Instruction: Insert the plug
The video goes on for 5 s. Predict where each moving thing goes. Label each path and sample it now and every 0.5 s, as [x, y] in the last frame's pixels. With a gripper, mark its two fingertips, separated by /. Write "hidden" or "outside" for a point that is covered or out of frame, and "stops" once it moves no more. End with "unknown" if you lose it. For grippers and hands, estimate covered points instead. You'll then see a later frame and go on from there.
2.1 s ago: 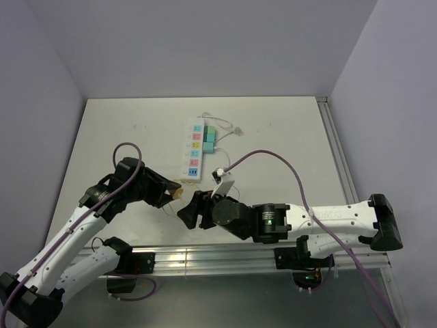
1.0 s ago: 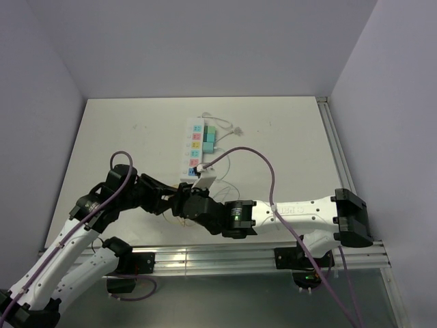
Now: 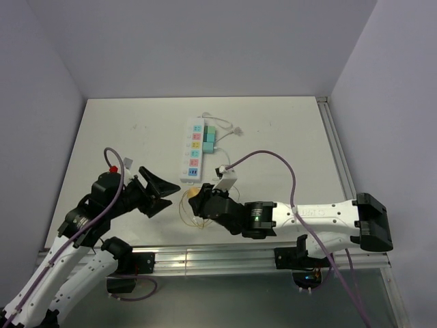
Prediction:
yellow charger plug: [194, 194] [196, 193] [196, 193] [205, 199] [242, 182] [292, 167] [250, 179] [216, 208] [198, 223] [191, 220] [189, 215]
robot's left gripper: [171, 201]/[179, 187] [179, 203]/[187, 197] [189, 201]/[190, 201] [159, 173]/[159, 173] [145, 190]/[145, 190] [155, 207]/[156, 206] [169, 219]/[178, 213] [180, 206]/[181, 211] [185, 209]/[184, 217] [187, 211]/[186, 218] [187, 214]/[186, 217]
robot's right gripper: [190, 199]/[198, 199] [193, 198]/[200, 197] [193, 198]/[200, 198] [200, 206]/[206, 205] [239, 185]/[245, 186] [287, 169]/[294, 171] [243, 185]/[251, 183] [208, 218]/[212, 212] [201, 230]/[202, 224] [190, 227]/[191, 221] [189, 223]/[190, 217]

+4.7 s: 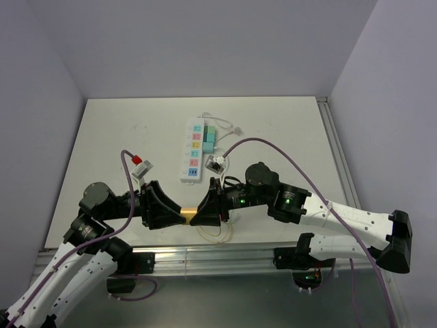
yellow charger plug: [189, 215] [189, 214] [189, 197] [190, 191] [189, 195] [189, 198] [189, 198] [188, 199] [210, 191] [232, 187] [245, 192]
robot's left gripper: [187, 212]/[186, 218] [187, 211]/[187, 214] [182, 194]/[184, 195] [186, 190]/[188, 191] [184, 195]/[186, 195] [186, 198]/[187, 199] [186, 199]/[186, 200] [186, 199]/[186, 200] [181, 192]/[187, 192] [166, 185]/[182, 179] [176, 177]/[196, 174]
robot's right gripper: [190, 221]/[191, 216] [189, 222]/[190, 215] [207, 208]/[216, 199] [195, 217]/[201, 208] [193, 207]/[198, 201] [189, 202]/[191, 199] [190, 202]/[191, 199] [190, 199]/[190, 196] [195, 196]/[196, 194] [238, 186]/[243, 188] [243, 191]/[247, 192]

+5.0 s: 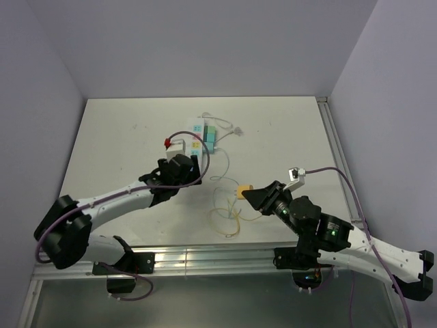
yellow charger plug: [244, 192] [247, 193] [247, 194] [241, 193] [232, 180] [222, 170] [220, 171] [218, 170] [217, 167] [215, 164] [215, 162]
white power strip with coloured sockets: [193, 150] [193, 150] [194, 150] [195, 149] [199, 154] [204, 160] stops
robot's left gripper: [176, 175]/[197, 173] [177, 173]/[200, 173] [180, 172]/[202, 174] [183, 170]/[202, 171] [184, 179]/[202, 179] [191, 186]/[207, 185] [194, 189]/[208, 186] [196, 190]/[209, 186] stops
robot's right gripper: [243, 191]/[247, 193] [247, 193]/[251, 194] [247, 193]/[251, 194] [238, 195]/[243, 195] [232, 180]/[237, 182] [221, 168]/[226, 170] [218, 166]/[223, 168] [218, 168]/[223, 171] [216, 165]/[221, 167] [214, 162]/[219, 164] [213, 161]/[218, 163]

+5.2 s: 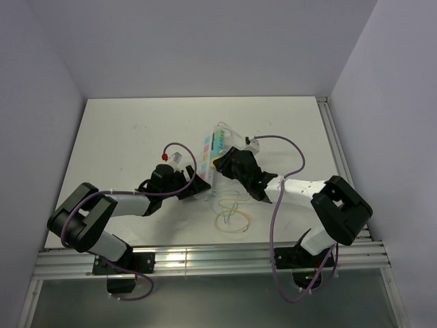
yellow charger plug: [216, 163] [216, 163] [213, 160] [209, 157] [208, 157] hidden hidden [204, 147] [199, 144] stops
white power strip with coloured sockets: [207, 163] [207, 162] [204, 160] [202, 158] [201, 157] [201, 157] [200, 154] [192, 146] [185, 142] stops
robot's left gripper: [197, 191]/[209, 186] [197, 191]/[209, 186] [198, 189]/[209, 183] [197, 187]/[208, 180] [199, 187]/[209, 180] [197, 186]/[207, 178] [198, 187]/[210, 180] [181, 171]/[198, 166] [174, 169]/[194, 165] [172, 166]/[192, 160] [172, 184]/[174, 195]
robot's right gripper: [215, 162]/[220, 164] [216, 163]/[221, 165] [212, 159]/[218, 162] [206, 155]/[212, 157] [205, 156]/[211, 157] [201, 155]/[207, 155] [198, 168]/[214, 168] [210, 176]/[226, 175] [240, 182]/[257, 183] [245, 188]/[263, 192] [248, 188]/[258, 187]

